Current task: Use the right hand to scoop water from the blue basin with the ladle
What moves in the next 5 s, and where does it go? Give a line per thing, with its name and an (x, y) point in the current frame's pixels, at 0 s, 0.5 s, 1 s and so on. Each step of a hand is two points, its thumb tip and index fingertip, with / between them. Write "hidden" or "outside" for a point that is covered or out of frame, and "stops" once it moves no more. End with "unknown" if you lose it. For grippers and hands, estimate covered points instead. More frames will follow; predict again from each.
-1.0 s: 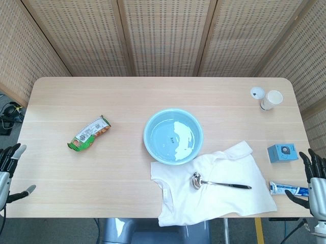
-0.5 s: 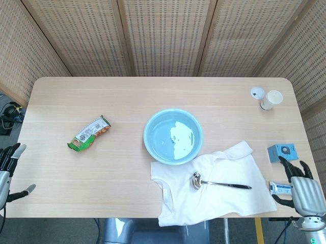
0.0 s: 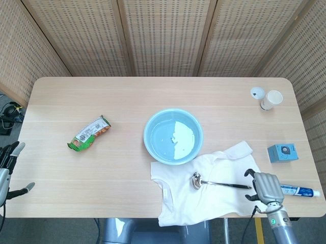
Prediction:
metal ladle with black handle: (220, 183) (220, 183) (220, 183) (220, 183) (220, 182) (218, 177) (222, 175) (219, 157) (201, 134) (197, 126) (194, 127)
right robot hand: (246, 196)/(245, 175) (232, 193)/(232, 182) (232, 190)/(233, 182) (233, 188)/(233, 183) (234, 186)/(234, 182) (234, 178)/(233, 175) (236, 171)/(235, 169) (234, 151)/(233, 149) (216, 126)/(215, 123) (211, 119)/(208, 116) (208, 119)/(205, 115)

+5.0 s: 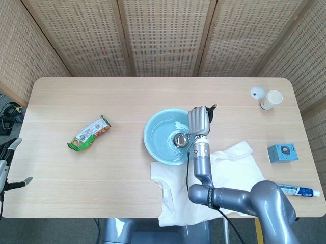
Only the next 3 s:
metal ladle with black handle: (194, 127) (190, 128) (185, 137) (187, 134) (194, 130) (197, 125) (197, 123)
right robot hand: (208, 119)/(205, 115) (202, 124)/(201, 119) (201, 130)/(201, 126) (205, 128)/(202, 125) (210, 124)/(207, 121) (212, 119)/(209, 116) (212, 116)/(209, 113)

